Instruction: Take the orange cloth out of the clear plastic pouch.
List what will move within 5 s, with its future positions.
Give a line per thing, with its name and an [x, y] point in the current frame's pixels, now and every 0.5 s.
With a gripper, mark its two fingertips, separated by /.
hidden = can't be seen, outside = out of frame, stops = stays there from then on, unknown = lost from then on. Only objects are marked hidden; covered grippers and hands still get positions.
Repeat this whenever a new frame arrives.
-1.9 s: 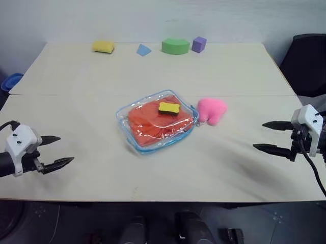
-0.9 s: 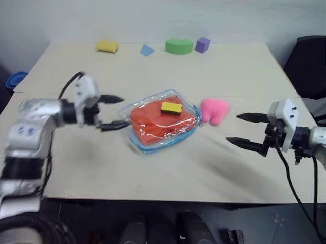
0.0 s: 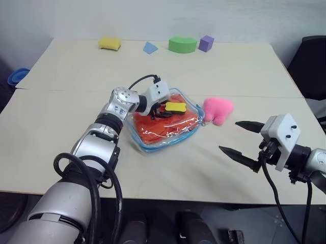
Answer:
yellow and black eraser: [175, 108] [132, 119] [77, 134] [32, 148] hidden [32, 149] [33, 148] [34, 147] hidden hidden hidden
clear plastic pouch with blue trim: [163, 120] [163, 120] [163, 120] [160, 120] [162, 120] [160, 120] [157, 123] [152, 127] stops
orange cloth: [164, 119] [164, 119] [164, 119] [161, 119] [164, 119] [161, 119] [159, 122] [153, 127] stops
pink plush keychain: [218, 110] [218, 110] [218, 110] [214, 110] [218, 110] [214, 110] [213, 116] [208, 130] [206, 140] [204, 142] [191, 151]
left gripper: [175, 102]/[174, 115] [134, 114]/[135, 122] [83, 127]/[86, 132] [39, 141]/[45, 145] [118, 115]/[129, 137] [148, 137]/[156, 156] [143, 144]/[147, 152] [132, 147]/[132, 149] [126, 136]/[125, 146] [131, 125]/[133, 141] [144, 132]/[145, 148]
right gripper: [235, 123]/[219, 146] [222, 122]/[211, 147] [206, 121]/[201, 147] [194, 119]/[194, 146] [203, 126]/[201, 152] [206, 132]/[200, 159] [206, 133]/[201, 160] [210, 138]/[205, 163] [218, 138]/[208, 157] [219, 138]/[205, 149] [203, 147]/[195, 162]

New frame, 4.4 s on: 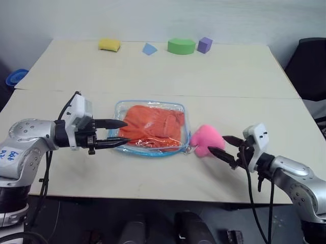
yellow and black eraser: hidden hidden hidden [34, 147] [34, 147] [32, 149] [29, 151] [29, 151] hidden [33, 149] hidden
clear plastic pouch with blue trim: [150, 128] [150, 128] [151, 127] [151, 127] [151, 127] [149, 127] [152, 128] [162, 130] [166, 133] stops
orange cloth: [151, 128] [151, 127] [152, 127] [152, 127] [152, 127] [151, 127] [153, 127] [163, 130] [166, 132] stops
pink plush keychain: [207, 140] [193, 149] [180, 158] [169, 166] [169, 167] [165, 168] [141, 160] [95, 142] [96, 146] [103, 152] [105, 156]
left gripper: [128, 124]/[131, 140] [141, 130]/[143, 146] [154, 137]/[155, 153] [166, 144]/[165, 160] [169, 154]/[167, 164] [163, 160]/[163, 162] [138, 152]/[138, 154] [88, 136]/[88, 138] [79, 131]/[84, 135] [99, 130]/[105, 143] [136, 141]/[135, 158]
right gripper: [222, 137]/[207, 147] [206, 145]/[197, 160] [190, 153]/[187, 173] [179, 157]/[180, 180] [182, 143]/[184, 163] [179, 138]/[182, 149] [185, 142]/[187, 144] [199, 142]/[202, 144] [210, 142]/[211, 155] [217, 144]/[216, 169] [216, 148]/[214, 174]

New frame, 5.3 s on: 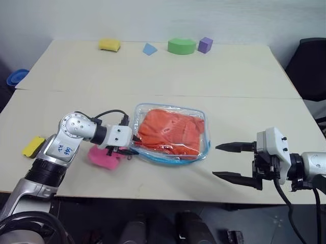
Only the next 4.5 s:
clear plastic pouch with blue trim: [170, 134] [179, 131] [182, 127] [181, 125] [182, 124] [184, 124] [184, 126] [182, 127] [179, 138] [181, 136]
orange cloth: [170, 133] [179, 131] [182, 126] [182, 125] [186, 127] [189, 129] [195, 141] [234, 162] [283, 132] [250, 131]
pink plush keychain: [106, 156] [121, 152] [144, 149] [143, 149] [146, 147] [149, 144] [145, 144] [138, 152] [132, 167] [132, 166]
left gripper: [142, 141]/[140, 154] [156, 138]/[157, 142] [165, 132]/[167, 135] [167, 130]/[169, 133] [169, 122]/[171, 125] [170, 114]/[172, 116] [167, 117]/[168, 119] [158, 131]/[159, 133] [154, 150]/[155, 153] [156, 145]/[157, 149]
right gripper: [215, 147]/[212, 172] [206, 148]/[202, 168] [186, 138]/[182, 146] [185, 138]/[180, 144] [186, 140]/[183, 145] [187, 142]/[186, 146] [196, 154]/[197, 156] [246, 170]/[248, 172] [282, 128]/[281, 131] [246, 142]/[246, 145]

